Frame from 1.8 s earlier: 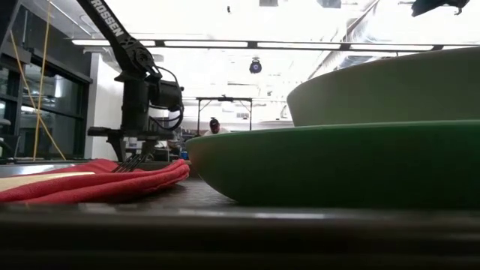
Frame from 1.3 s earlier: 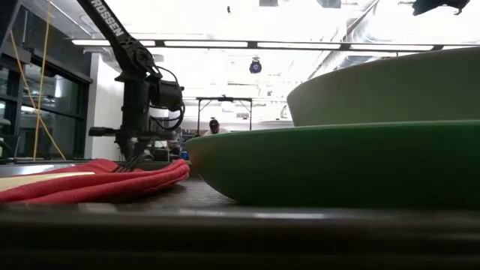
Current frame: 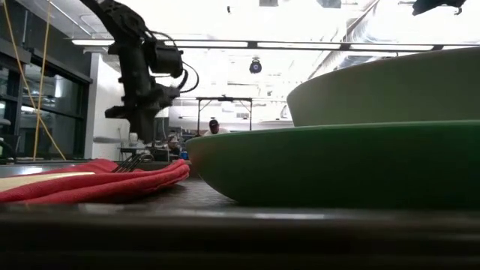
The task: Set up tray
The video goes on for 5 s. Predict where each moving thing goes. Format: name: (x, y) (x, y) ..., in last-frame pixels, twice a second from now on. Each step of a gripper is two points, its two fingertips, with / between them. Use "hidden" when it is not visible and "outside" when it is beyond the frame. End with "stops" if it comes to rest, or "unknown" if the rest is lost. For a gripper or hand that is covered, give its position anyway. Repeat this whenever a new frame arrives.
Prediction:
metal spoon: (129, 142) (85, 115) (55, 99) (47, 102) (48, 114) (43, 137) (39, 157) (35, 164) (56, 169) (67, 167) (67, 166)
metal fork: (79, 173) (79, 173) (79, 173) (79, 173) (79, 173) (79, 173) (79, 173) (79, 173) (86, 173) (90, 173) (90, 173)
cream-handled knife: (53, 178) (53, 178) (53, 178) (53, 178) (53, 178) (53, 178) (53, 178) (53, 178) (61, 177) (66, 176) (66, 176)
robot's left gripper: (147, 143)/(147, 143) (112, 118)/(113, 118) (57, 101)/(57, 101) (53, 101)/(53, 101) (34, 101)/(35, 101) (37, 138)/(38, 139) (23, 159)/(23, 160) outside (33, 183)/(34, 183) (56, 165)/(57, 166) (50, 166)/(57, 170)
robot's right gripper: (411, 11)/(411, 15) (412, 11)/(411, 14) (415, 8)/(413, 12) (419, 4)/(417, 8) (420, 3)/(418, 8) (421, 2)/(418, 7) (422, 2)/(419, 7) (422, 2)/(419, 7) (423, 1)/(419, 6) (429, 3)/(425, 8) (429, 4)/(425, 9)

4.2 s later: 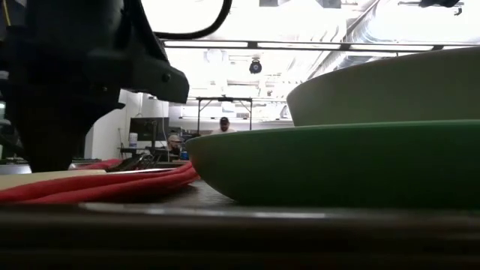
robot's left gripper: (52, 179)/(52, 179) (51, 166)/(51, 166) (52, 168)/(59, 171) (52, 154)/(57, 156) (83, 107)/(84, 107) (146, 119)/(146, 119) (162, 75)/(163, 75) (115, 84)/(115, 84) (91, 103)/(91, 103) (85, 117)/(85, 117) (101, 155)/(101, 155)
robot's right gripper: (424, 1)/(420, 5) (429, 4)/(426, 9) (429, 4)/(425, 9) (429, 4)/(425, 9) (429, 4)/(425, 9) (428, 4)/(425, 9) outside outside (280, 27)/(280, 27) (350, 58)/(350, 58) (368, 51)/(368, 51)

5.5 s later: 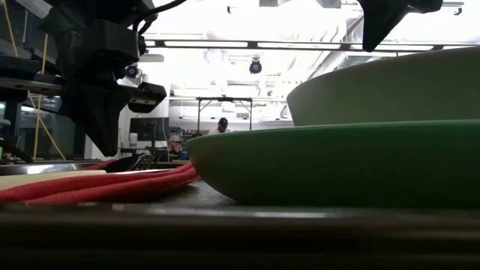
metal spoon: (71, 170) (71, 170) (71, 170) (81, 170) (107, 168) (117, 168) stops
red cloth napkin: (101, 184) (101, 184) (101, 185) (111, 183) (134, 178) (144, 175) stops
metal fork: (90, 173) (90, 173) (90, 173) (99, 172) (120, 171) (129, 170) stops
cream-handled knife: (66, 176) (66, 176) (66, 176) (71, 175) (82, 173) (86, 173) stops
metal tray: (240, 214) (240, 214) (240, 214) (240, 211) (240, 205) stops
white bowl: (394, 101) (394, 101) (394, 101) (393, 103) (390, 109) stops
robot's left gripper: (110, 153)/(110, 153) (109, 158)/(108, 158) (107, 170)/(107, 170) (121, 181)/(121, 181) (141, 176)/(141, 176) (161, 158)/(161, 158) (146, 165)/(131, 170) (152, 160)/(130, 168) (149, 163)/(128, 165) (156, 162)/(137, 166) (160, 161)/(141, 165)

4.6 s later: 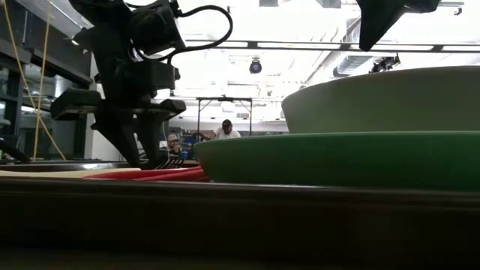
cream-handled knife: (86, 173) (86, 173) (86, 173) (86, 173) (86, 173) (88, 173) (92, 173) (98, 173) (101, 173) stops
robot's left gripper: (156, 162)/(137, 166) (160, 161)/(141, 165) (164, 162)/(146, 164) (158, 162)/(138, 162) (156, 171)/(136, 171) (151, 173)/(147, 173) (153, 173)/(151, 173) (159, 166)/(159, 166) (154, 160)/(154, 160) (138, 165)/(138, 165) (132, 165)/(132, 165)

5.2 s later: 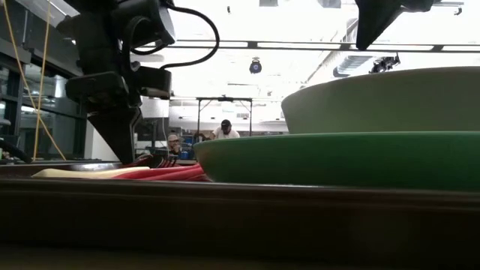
robot's left gripper: (131, 165)/(131, 165) (133, 163)/(133, 163) (126, 164)/(126, 164) (127, 164)/(126, 164) (144, 139)/(139, 141) (143, 82)/(142, 82) (107, 65)/(106, 64) (125, 43)/(124, 40) (131, 65)/(131, 65) (127, 92)/(127, 94) (128, 106)/(127, 109)
robot's right gripper: (360, 49)/(360, 49) (360, 49)/(360, 49) (358, 49)/(358, 49) (358, 49)/(358, 49) (357, 49)/(357, 49) (360, 22)/(360, 22) (377, 15)/(377, 15) (373, 23)/(373, 23) (354, 49)/(354, 49) (360, 106)/(360, 106) (366, 120)/(366, 120)

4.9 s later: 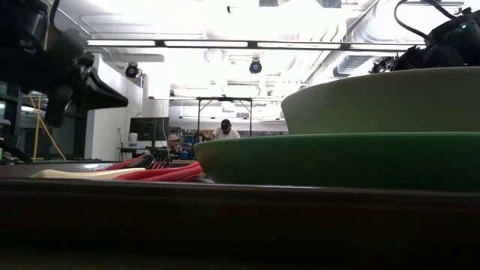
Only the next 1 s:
robot's left gripper: (128, 101)/(127, 104) (127, 114)/(126, 118) (127, 115)/(124, 119)

